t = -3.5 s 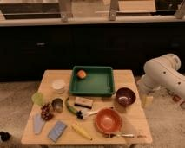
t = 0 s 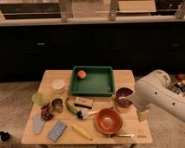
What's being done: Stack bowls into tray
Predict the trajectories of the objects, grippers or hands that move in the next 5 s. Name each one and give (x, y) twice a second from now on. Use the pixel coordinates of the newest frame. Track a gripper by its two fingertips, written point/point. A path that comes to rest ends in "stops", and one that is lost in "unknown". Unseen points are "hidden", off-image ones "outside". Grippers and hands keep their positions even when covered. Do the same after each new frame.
robot's right gripper: (142, 122)/(129, 100) (142, 129)/(127, 106) (140, 129)/(124, 107) (141, 116)/(125, 98) (145, 110)/(127, 96) (147, 107)/(128, 94) (146, 108)/(128, 97) (144, 109)/(126, 99) (144, 110)/(126, 100) (145, 111)/(127, 101) (145, 112)/(126, 103)

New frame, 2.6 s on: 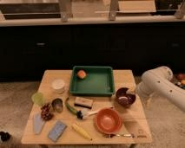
robot's right gripper: (147, 107)/(128, 95) (146, 108)/(127, 97) (145, 109)/(126, 99) (145, 110)/(126, 100) (145, 111)/(127, 102) (144, 112)/(126, 103) (145, 112)/(126, 104) (144, 113)/(126, 104) (143, 112)/(128, 106) (144, 112)/(128, 105) (145, 113)/(126, 106)

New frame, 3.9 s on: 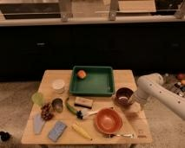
dark purple bowl: (125, 97) (126, 97) (126, 98) (126, 98) (126, 99) (126, 99) (127, 100) (127, 100) (127, 101) stops
robot's right gripper: (143, 112)/(129, 106) (145, 113)/(127, 106) (144, 113)/(127, 106) (146, 113)/(127, 106) (142, 113)/(129, 109) (145, 115)/(130, 109) (144, 113)/(129, 108) (146, 112)/(134, 108) (144, 112)/(133, 109) (139, 109)/(137, 108) (140, 106)/(139, 105)

